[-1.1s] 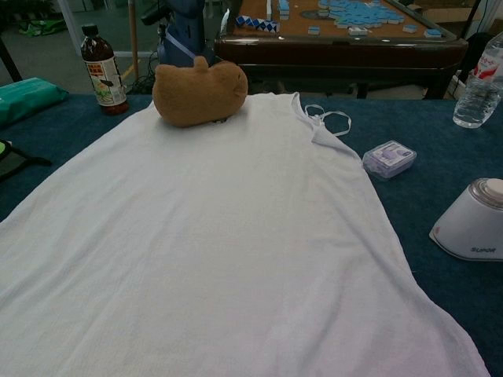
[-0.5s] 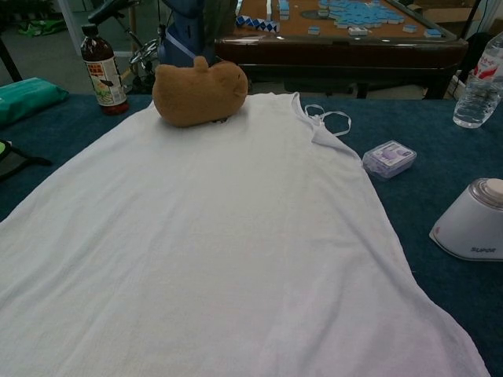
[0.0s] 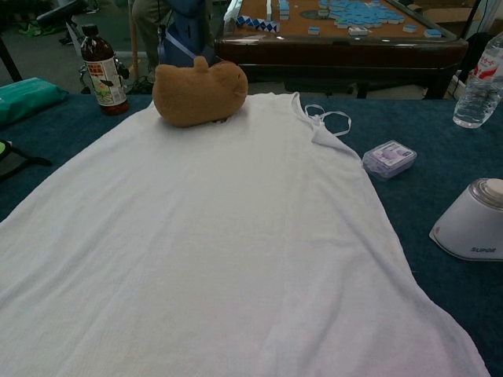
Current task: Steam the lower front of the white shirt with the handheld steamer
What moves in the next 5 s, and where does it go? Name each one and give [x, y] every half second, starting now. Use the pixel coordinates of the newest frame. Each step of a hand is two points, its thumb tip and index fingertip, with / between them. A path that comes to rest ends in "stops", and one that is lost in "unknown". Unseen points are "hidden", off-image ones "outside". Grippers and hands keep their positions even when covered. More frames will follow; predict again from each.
white handheld steamer: [501, 221] [501, 221] [500, 221] [498, 212] [468, 187] [402, 174] [326, 179] [287, 192] [270, 210] [253, 235] [240, 254]
left robot hand: outside outside outside outside outside outside [10, 331]/[86, 252] [27, 350]/[101, 269] [44, 371]/[118, 290] [45, 375]/[121, 297] [42, 375]/[120, 297]
right robot hand: outside outside outside outside [479, 189]/[472, 147] [426, 182]/[415, 144] [345, 180]/[334, 146] [305, 189]/[292, 157] [288, 206]/[272, 175] [274, 230]/[254, 201] [266, 245]/[243, 216]

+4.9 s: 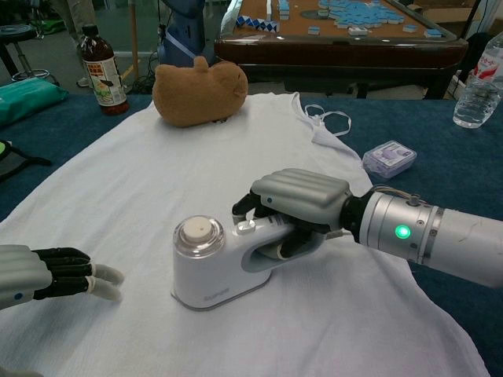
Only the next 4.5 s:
white handheld steamer: [236, 258] [259, 234] [260, 264] [307, 287] [367, 234] [468, 185] [486, 197] [487, 211] [489, 218] [489, 218]
left robot hand: [42, 375]/[119, 297] [42, 375]/[120, 298] [39, 375]/[118, 297] [36, 375]/[116, 296] [35, 360]/[111, 275] [33, 302]/[98, 225] [25, 286]/[88, 210] [21, 283]/[83, 207] [15, 266]/[76, 188] [3, 245]/[63, 163]
right robot hand: [263, 250]/[239, 221] [281, 228]/[259, 198] [286, 253]/[260, 225] [338, 273]/[306, 243] [397, 230]/[365, 195] [500, 196]/[489, 145] outside outside outside outside

